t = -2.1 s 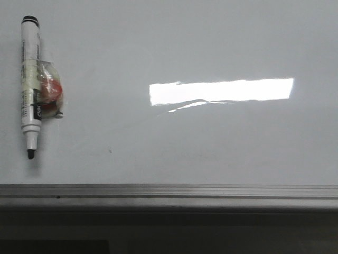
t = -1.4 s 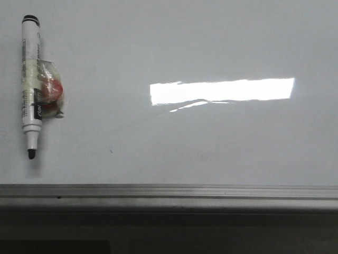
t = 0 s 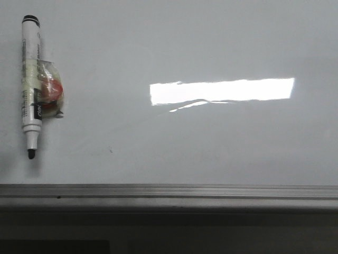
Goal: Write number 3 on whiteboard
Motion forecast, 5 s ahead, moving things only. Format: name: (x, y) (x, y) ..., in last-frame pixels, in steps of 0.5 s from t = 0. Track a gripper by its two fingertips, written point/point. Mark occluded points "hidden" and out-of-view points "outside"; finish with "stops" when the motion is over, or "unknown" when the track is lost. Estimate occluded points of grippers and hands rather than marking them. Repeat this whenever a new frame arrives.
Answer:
white marker with taped red magnet: (37, 86) (40, 86) (68, 86) (88, 101) (104, 121) (112, 122) (150, 27) (188, 19) (156, 36) (109, 53) (69, 67)
left gripper: outside (53, 108)/(62, 116) (61, 124)/(70, 132) (70, 134)/(79, 151) (78, 142)/(87, 170) (85, 139)/(92, 175) (39, 83)/(53, 137) (22, 72)/(37, 130) (34, 84)/(48, 130) (50, 99)/(63, 129) (62, 110)/(75, 127)
right gripper: outside outside outside outside (100, 101)/(119, 95) (110, 94)/(127, 91) outside outside outside outside (55, 34)/(89, 33)

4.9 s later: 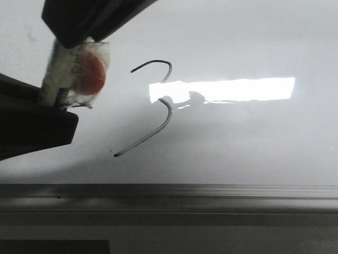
white marker with taped red magnet: (71, 66) (63, 71) (54, 76) (50, 79) (54, 79) stops
left gripper: (62, 110)/(76, 128) (60, 111)/(73, 123) (57, 113)/(70, 118) (44, 92)/(51, 105) (14, 39)/(8, 79) outside outside outside outside outside outside

